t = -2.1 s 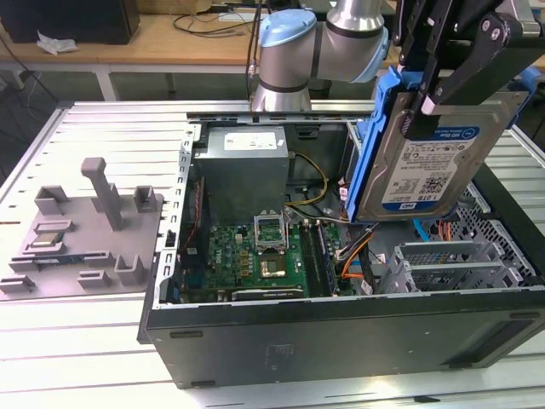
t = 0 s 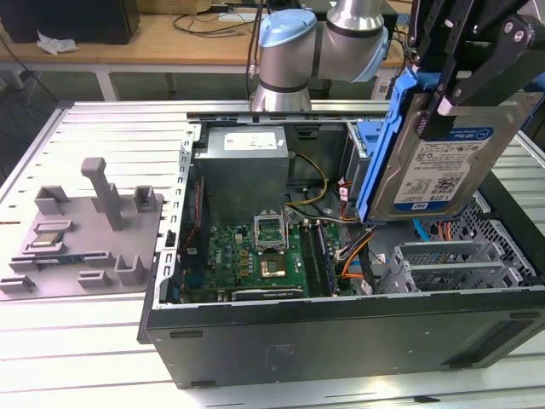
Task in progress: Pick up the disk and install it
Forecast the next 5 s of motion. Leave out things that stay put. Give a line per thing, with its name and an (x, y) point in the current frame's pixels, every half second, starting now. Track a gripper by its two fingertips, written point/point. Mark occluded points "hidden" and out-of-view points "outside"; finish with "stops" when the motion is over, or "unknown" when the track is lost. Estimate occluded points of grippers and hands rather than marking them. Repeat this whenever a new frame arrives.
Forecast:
hard drive in blue caddy: (442, 156) (453, 156) (464, 157) (476, 159) (489, 163) (494, 167) (497, 170) (499, 174) (502, 178) (502, 182) (498, 188)
gripper: (414, 115)/(428, 135) (425, 115)/(438, 135) (440, 116)/(455, 136) (452, 117)/(468, 138) (466, 121)/(483, 141) (475, 126)/(492, 147) (484, 129)/(501, 151) (486, 133)/(503, 154) (485, 136)/(502, 157) (484, 139)/(501, 160) (483, 141)/(499, 162)

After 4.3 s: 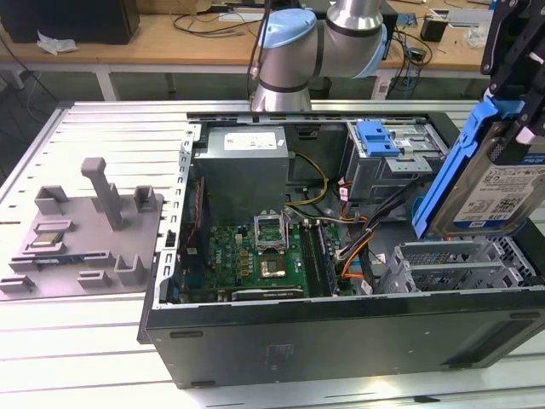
hard drive in blue caddy: (504, 180) (500, 186) (496, 192) (495, 192) (494, 194) (493, 195) (492, 197) (492, 199) (491, 200) stops
gripper: (485, 138)/(501, 159) (484, 140)/(500, 161) (479, 146)/(494, 168) (475, 151)/(490, 173) (475, 153)/(490, 174) (474, 155)/(489, 176) (473, 157)/(488, 178) (472, 159)/(487, 180) (471, 160)/(486, 182) stops

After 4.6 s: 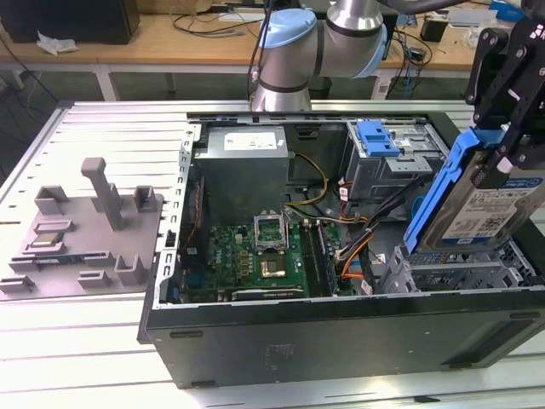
hard drive in blue caddy: (490, 202) (489, 202) (489, 203) (488, 205) (487, 206) (486, 208) (485, 209) (484, 211) (483, 213) (481, 216) (480, 218)
gripper: (470, 162)/(485, 184) (470, 163)/(484, 185) (469, 164)/(484, 186) (469, 166)/(484, 187) (469, 167)/(484, 189) (469, 169)/(483, 190) (468, 170)/(482, 192) (467, 172)/(481, 194) (465, 174)/(480, 196) (463, 178)/(477, 200) (462, 181)/(475, 203)

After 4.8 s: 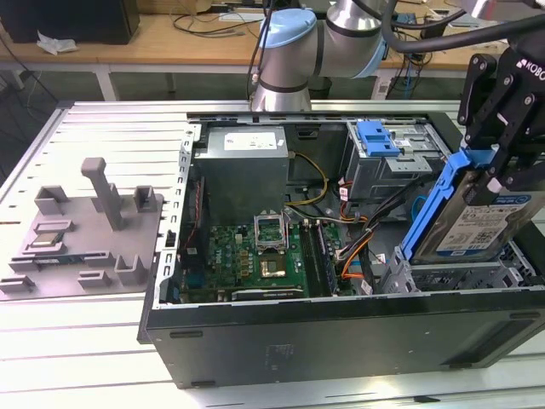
hard drive in blue caddy: (480, 217) (479, 220) (477, 222) (475, 225) (473, 228) (471, 231) (470, 233) (468, 236) (464, 241) (454, 252) (444, 264)
gripper: (462, 180)/(476, 202) (461, 183)/(474, 204) (459, 186)/(472, 207) (457, 188)/(470, 210) (456, 191)/(469, 212) (454, 194)/(467, 215) (452, 197)/(465, 218) (450, 200)/(462, 221) (449, 203)/(461, 224) stops

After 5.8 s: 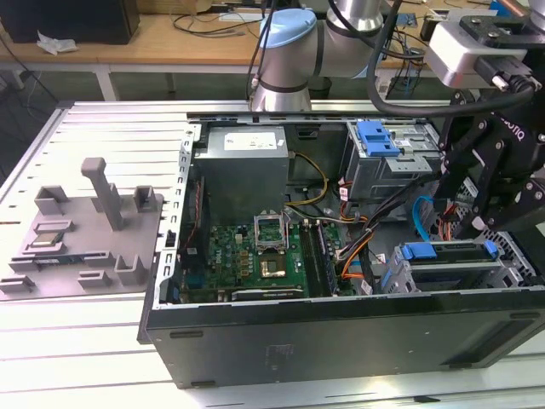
gripper: (443, 198)/(464, 235) (443, 198)/(464, 235) (443, 198)/(464, 235) (443, 198)/(464, 235) (441, 194)/(460, 229) (438, 191)/(458, 225) (437, 188)/(457, 220) (437, 185)/(458, 214) (440, 181)/(462, 207) (445, 177)/(467, 203) (448, 173)/(470, 198)

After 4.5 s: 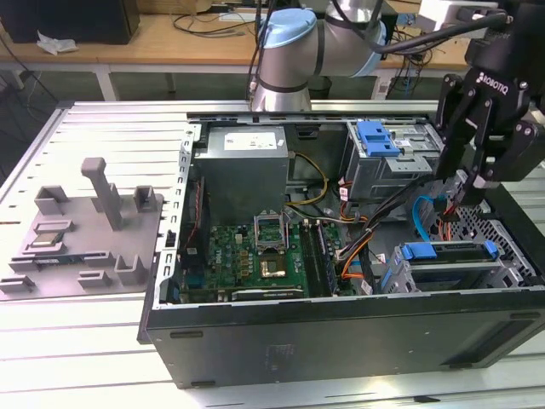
gripper: (445, 177)/(467, 203) (448, 173)/(470, 198) (450, 171)/(471, 195) (457, 168)/(478, 191) (463, 165)/(484, 188) (471, 165)/(491, 187) (473, 166)/(492, 189) (474, 170)/(488, 189) (472, 175)/(482, 190) (468, 172)/(478, 185) (467, 169)/(478, 180)

